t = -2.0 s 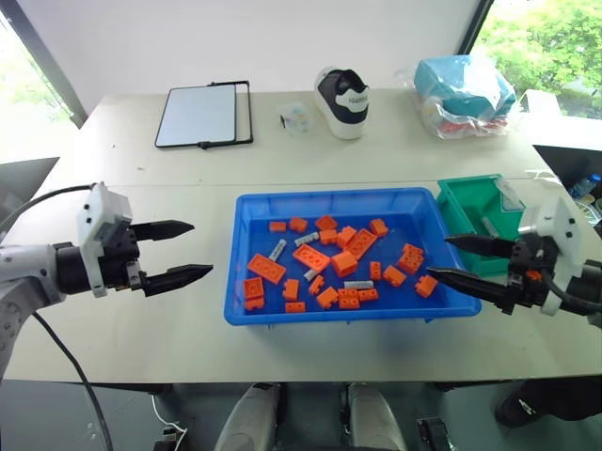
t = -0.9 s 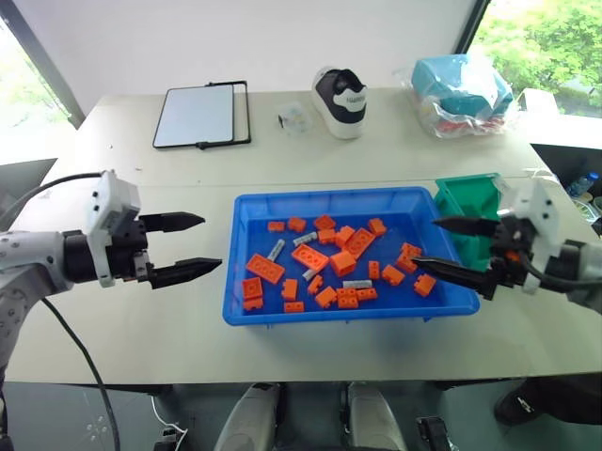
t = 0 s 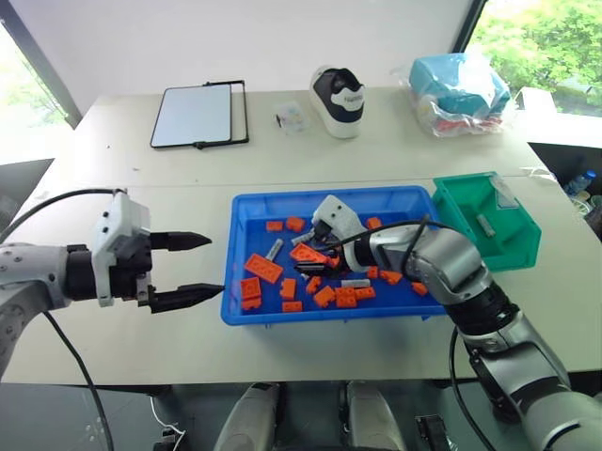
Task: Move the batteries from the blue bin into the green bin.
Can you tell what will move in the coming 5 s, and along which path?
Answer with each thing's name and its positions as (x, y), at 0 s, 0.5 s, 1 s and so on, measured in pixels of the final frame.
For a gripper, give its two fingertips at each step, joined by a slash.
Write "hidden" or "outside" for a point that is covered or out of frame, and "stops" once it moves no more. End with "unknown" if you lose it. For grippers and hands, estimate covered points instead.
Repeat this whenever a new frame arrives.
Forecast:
gray battery: (274, 250) (268, 250) (264, 250) (260, 251) (256, 251) (255, 251) (254, 251) (255, 249) (253, 249) (251, 250) (250, 240)
gray battery: (303, 239) (296, 234) (292, 239) (288, 235) (284, 234) hidden hidden (283, 235) hidden hidden hidden
gray battery: (310, 272) (309, 270) (307, 268) (302, 268) (299, 268) (297, 267) (295, 268) stops
gray battery: (355, 283) (350, 282) (345, 281) (341, 280) (337, 279) (336, 278) stops
long orange brick: (308, 256) (303, 253) (383, 225) hidden hidden (387, 220) (384, 221) hidden hidden (382, 220) hidden
long orange brick: (263, 268) (258, 268) (254, 269) (249, 269) (246, 270) (245, 270) (245, 267) (247, 272) stops
orange cube brick: (340, 262) (336, 265) (331, 264) (327, 263) (323, 263) (322, 262) stops
long orange brick: hidden hidden (346, 241) (341, 239) (338, 239) (335, 240) stops
left gripper: (213, 241)/(225, 288) (208, 231)/(224, 276) (216, 224)/(232, 269) (201, 229)/(217, 275) (189, 230)/(208, 277) (186, 225)/(209, 272) (195, 215)/(215, 260) (196, 214)/(217, 258) stops
right gripper: (306, 237)/(293, 268) (308, 247)/(299, 261) (378, 219)/(372, 228) (287, 225)/(294, 252) (246, 224)/(257, 258) (236, 225)/(246, 261) (245, 239)/(253, 260) (232, 231)/(240, 255) (239, 235)/(247, 255) (243, 244)/(250, 259) (245, 237)/(251, 247)

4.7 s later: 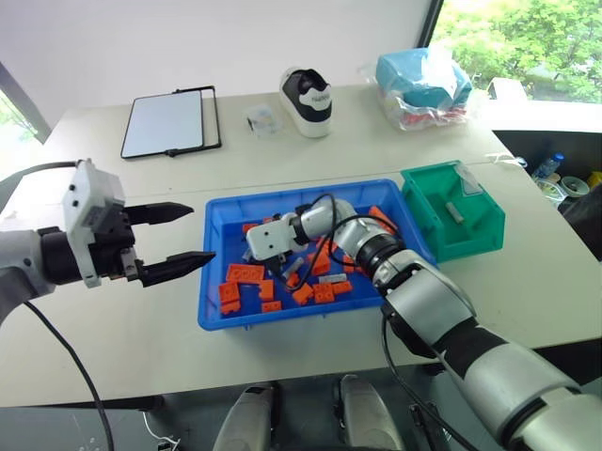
gray battery: (250, 250) (250, 233) (330, 191) (429, 191) (447, 223) (446, 223) (444, 223) hidden hidden hidden hidden
gray battery: hidden hidden (282, 235) (286, 234) (285, 234) (284, 234) (303, 208) (368, 167) (443, 200) hidden hidden
left gripper: (195, 210)/(216, 254) (195, 210)/(217, 254) (197, 216)/(218, 257) (206, 219)/(223, 257) (216, 222)/(230, 260) (220, 229)/(233, 269) (222, 225)/(237, 266) (227, 216)/(242, 258) (233, 209)/(249, 251) (232, 210)/(248, 252) (227, 210)/(245, 251)
right gripper: (244, 247)/(250, 259) (247, 230)/(251, 239) (330, 189)/(330, 196) (426, 173)/(423, 179) (393, 201)/(385, 214) (308, 220)/(294, 247) (309, 201)/(301, 222) (369, 167)/(365, 174) (399, 199)/(389, 215) (326, 213)/(321, 246) (293, 234)/(305, 267)

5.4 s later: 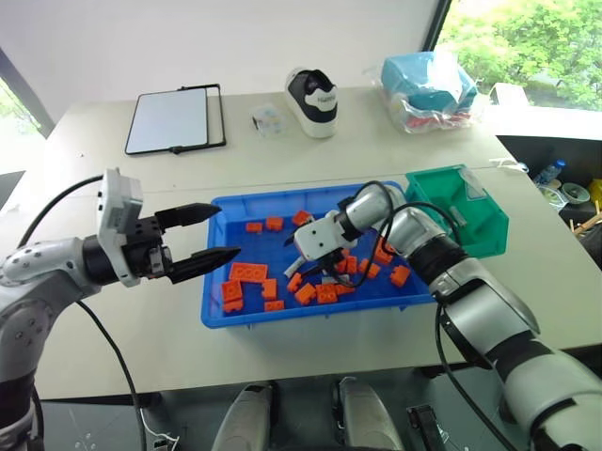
gray battery: (295, 266) (322, 249) (442, 190) (458, 234) hidden hidden hidden hidden hidden hidden hidden
orange cube brick: (333, 257) (343, 262) (343, 260) (340, 260) (341, 260) (341, 257) (341, 258) (341, 258) (341, 256) (342, 253) (341, 248)
left gripper: (222, 209)/(241, 249) (226, 206)/(245, 247) (235, 207)/(250, 250) (243, 200)/(258, 243) (242, 202)/(258, 244) (238, 204)/(256, 245) (237, 202)/(255, 243) stops
right gripper: (284, 244)/(299, 275) (323, 244)/(326, 254) (440, 178)/(430, 190) (421, 182)/(393, 210) (341, 256)/(336, 288) (338, 265)/(335, 272) (339, 258)/(335, 280) (336, 261)/(331, 294) (334, 266)/(331, 288) (339, 266)/(335, 285) (343, 259)/(338, 278)

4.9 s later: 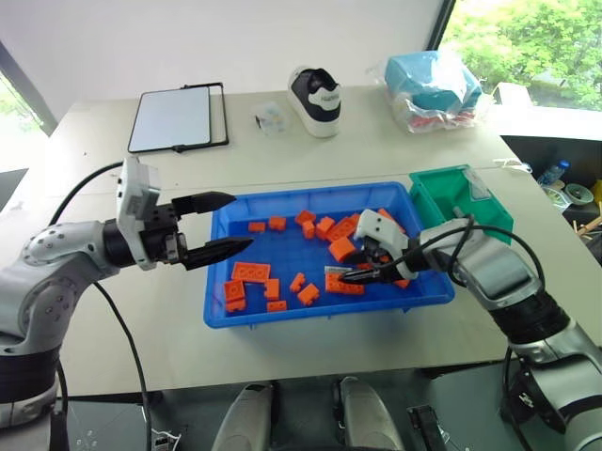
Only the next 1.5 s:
gray battery: (338, 271) (338, 265) (337, 256) (412, 177)
orange cube brick: (341, 249) (341, 246) (342, 238) (349, 238)
right gripper: (342, 260)/(338, 279) (346, 256)/(340, 272) (347, 253)/(344, 262) (419, 182)/(416, 190)

